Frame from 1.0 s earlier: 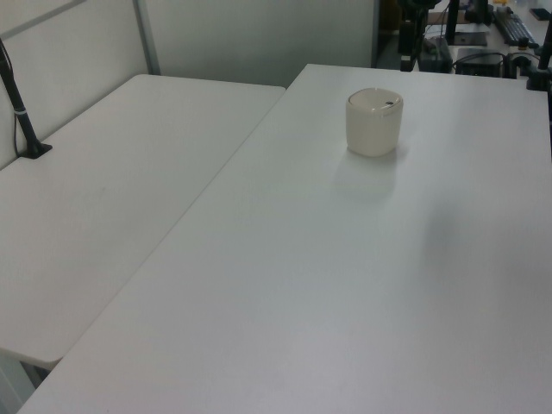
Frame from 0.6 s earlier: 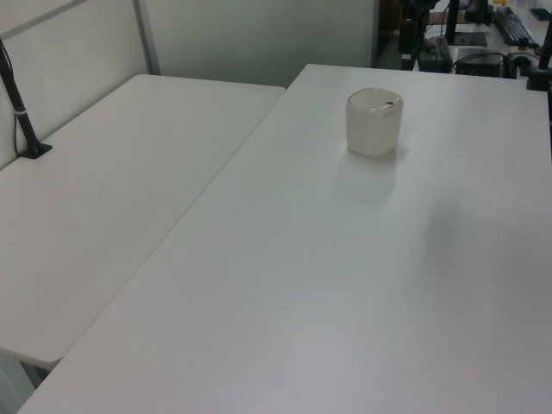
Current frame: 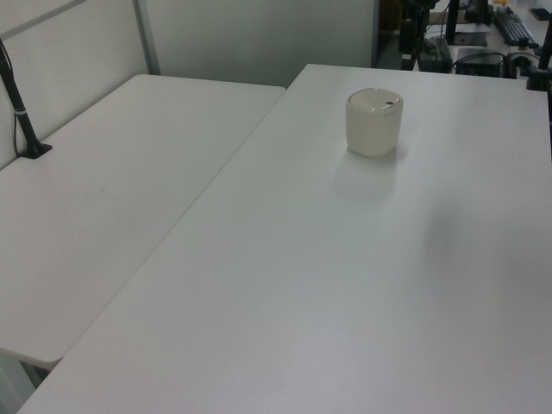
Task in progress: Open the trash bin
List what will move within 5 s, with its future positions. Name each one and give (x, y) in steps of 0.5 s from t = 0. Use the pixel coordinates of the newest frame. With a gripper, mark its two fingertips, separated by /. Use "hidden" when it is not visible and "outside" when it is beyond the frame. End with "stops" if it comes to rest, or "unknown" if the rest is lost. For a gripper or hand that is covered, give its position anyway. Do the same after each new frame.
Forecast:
cream trash bin lid: (374, 98) (374, 98) (374, 98) (374, 98) (374, 98) (374, 98) (374, 99) (371, 94) (361, 76) stops
gripper: (417, 52)/(407, 69) (414, 62)/(410, 70) (412, 66)/(412, 67) (410, 63)/(409, 63) (397, 78)/(397, 78) (390, 99)/(390, 99) (389, 100)/(389, 100) (386, 95)/(386, 95) (381, 75)/(381, 75) (395, 62)/(395, 63) (403, 61)/(398, 68)

